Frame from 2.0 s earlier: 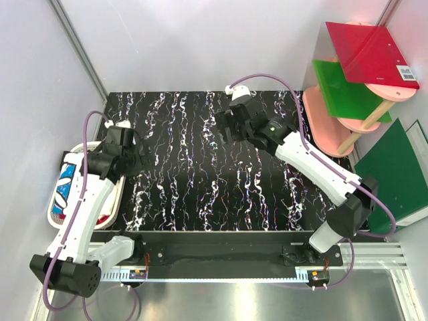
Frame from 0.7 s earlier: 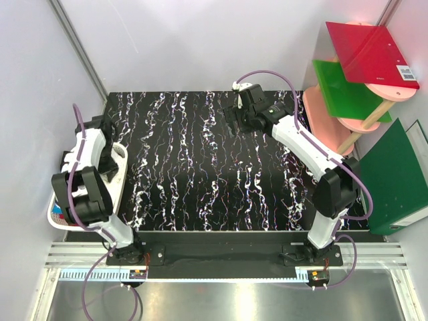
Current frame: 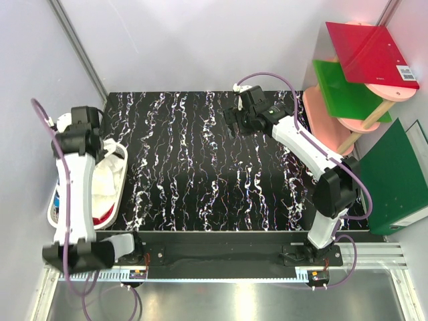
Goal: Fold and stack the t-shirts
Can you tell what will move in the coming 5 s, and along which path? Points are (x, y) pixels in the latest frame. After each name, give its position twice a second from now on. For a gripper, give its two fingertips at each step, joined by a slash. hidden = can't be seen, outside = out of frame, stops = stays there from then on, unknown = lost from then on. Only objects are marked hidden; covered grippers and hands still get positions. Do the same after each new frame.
white t-shirt with blue daisy print: (92, 177) (154, 154) (229, 146) (252, 151) (255, 163) (263, 157) (217, 167) (214, 168) (214, 168) (214, 169) (207, 170)
robot's left gripper: (91, 163)/(92, 162) (171, 120)/(172, 120) (235, 110)/(235, 109) (212, 140)/(213, 140) (278, 150)/(278, 150) (237, 135)/(237, 134) (163, 169)/(183, 156) (194, 143)/(217, 136) (199, 156)/(221, 163) (193, 161)/(200, 165) (166, 151)/(166, 151)
robot's right gripper: (230, 135)/(251, 129) (237, 132)/(259, 127) (269, 106)/(293, 106) (278, 74)/(306, 75) (295, 64)/(326, 66) (299, 75)/(330, 78) (286, 81)/(315, 83) (274, 103)/(301, 103) (264, 113)/(289, 112) (262, 114)/(287, 114) (255, 122)/(278, 121)

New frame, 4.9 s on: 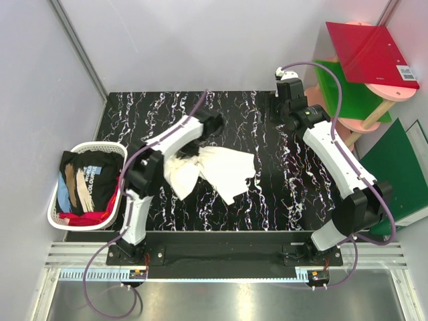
white t-shirt with blue daisy print: (209, 170) (202, 168) (197, 166) (196, 165) (202, 148) (209, 136) (214, 134) stops
robot's left gripper: (178, 157)/(178, 157) (152, 148)/(152, 148) (144, 137)/(145, 137) (145, 136)/(145, 136) (138, 133)/(138, 133) (139, 126)/(139, 125) (125, 135)/(147, 130) (143, 152)/(166, 149) (143, 153)/(166, 151) (143, 153)/(165, 152) (145, 149)/(168, 147)
robot's right gripper: (260, 116)/(284, 116) (233, 163)/(251, 167) (239, 175)/(257, 180) (243, 174)/(243, 174) (257, 141)/(257, 141) (266, 114)/(266, 114) (264, 103)/(285, 104) (255, 136)/(276, 137) (251, 141)/(267, 144) (253, 137)/(253, 137) (256, 118)/(256, 118)

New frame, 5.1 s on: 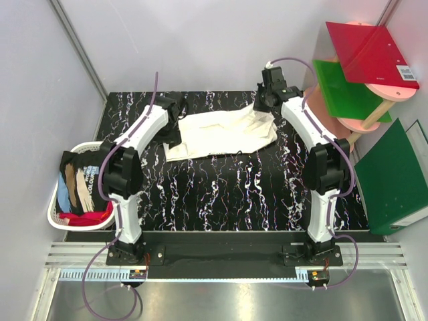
robot's left gripper: (146, 149)/(168, 147) (157, 139)/(178, 135) (133, 130)/(152, 123) (138, 135)/(157, 128) (149, 138)/(161, 133) (149, 135)/(152, 134) (141, 137)/(154, 131) (148, 133)/(150, 132) (143, 126)/(143, 126) (133, 131)/(149, 121) (144, 138)/(158, 127)
robot's right gripper: (256, 109)/(256, 109) (254, 93)/(254, 93) (266, 89)/(266, 89) (271, 89)/(271, 89) (273, 92)/(273, 92) (272, 96)/(272, 96) (272, 101)/(272, 101) (273, 102)/(273, 102) (274, 97)/(274, 97) stops

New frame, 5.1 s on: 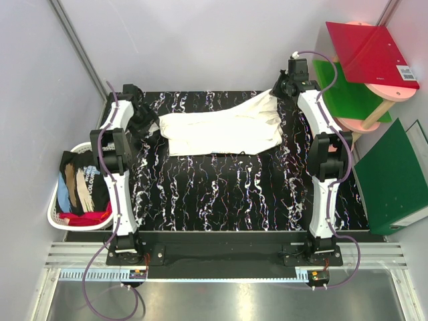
white t-shirt with blue daisy print: (223, 130) (223, 130) (221, 130) (213, 121) (209, 137) (210, 155) (209, 161) (209, 146) (210, 140) (203, 143) (201, 144)
robot's left gripper: (144, 138)/(158, 127) (149, 129)/(158, 121) (155, 124)/(155, 124) (129, 83)/(129, 83) (119, 119)/(119, 119) (65, 108)/(65, 108) (122, 87)/(123, 86) (142, 96)/(142, 96) (147, 122)/(148, 122) (134, 104)/(134, 103) (132, 116)/(132, 115)
robot's right gripper: (271, 94)/(271, 94) (269, 97)/(269, 97) (268, 100)/(268, 100) (275, 79)/(275, 79) (302, 98)/(302, 98) (331, 102)/(331, 102) (293, 65)/(293, 65) (271, 72)/(271, 72) (268, 96)/(268, 96) (269, 100)/(269, 100) (266, 117)/(266, 117)

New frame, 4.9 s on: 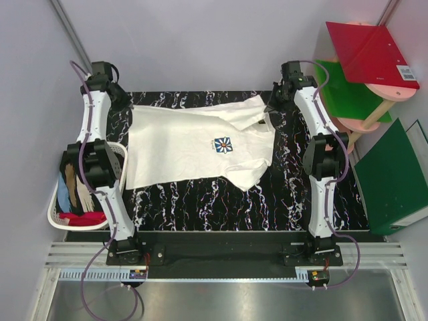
robot's left gripper: (131, 108)/(131, 108) (136, 143)/(136, 143) (129, 148)/(143, 138) (131, 140)/(141, 133) (133, 145)/(142, 139) (139, 143)/(139, 143) (131, 137)/(131, 137) (124, 124)/(124, 124) (127, 119)/(127, 119) (119, 130)/(131, 118) (127, 115)/(143, 101)
robot's right gripper: (266, 112)/(266, 112) (264, 138)/(264, 138) (259, 127)/(278, 134) (256, 114)/(274, 122) (257, 115)/(274, 123) (258, 118)/(275, 126) (258, 119)/(274, 127) (257, 122)/(273, 130) (258, 131)/(274, 139) (258, 125)/(275, 133) (254, 118)/(269, 124)

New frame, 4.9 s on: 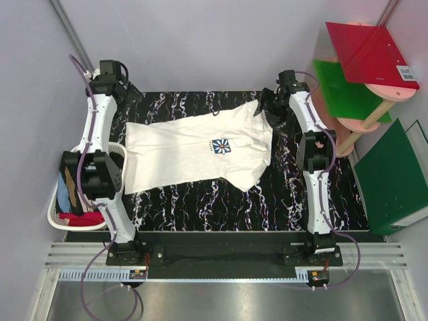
white t-shirt with blue daisy print: (200, 147) (200, 147) (202, 144) (212, 139) (218, 136) stops
robot's left gripper: (122, 115)/(137, 100) (137, 127)/(153, 114) (147, 128)/(165, 117) (150, 133)/(168, 122) (149, 156)/(170, 146) (147, 175)/(168, 167) (142, 174)/(163, 165) (136, 175)/(157, 164) (135, 174)/(155, 163) (141, 177)/(157, 169) (151, 178)/(151, 178)
robot's right gripper: (254, 116)/(270, 123) (252, 116)/(264, 121) (257, 114)/(257, 114) (275, 111)/(276, 111) (272, 97)/(290, 105) (280, 135)/(297, 150) (270, 162)/(276, 183) (263, 166)/(268, 185) (262, 167)/(262, 167) (262, 170)/(262, 170) (264, 171)/(264, 171)

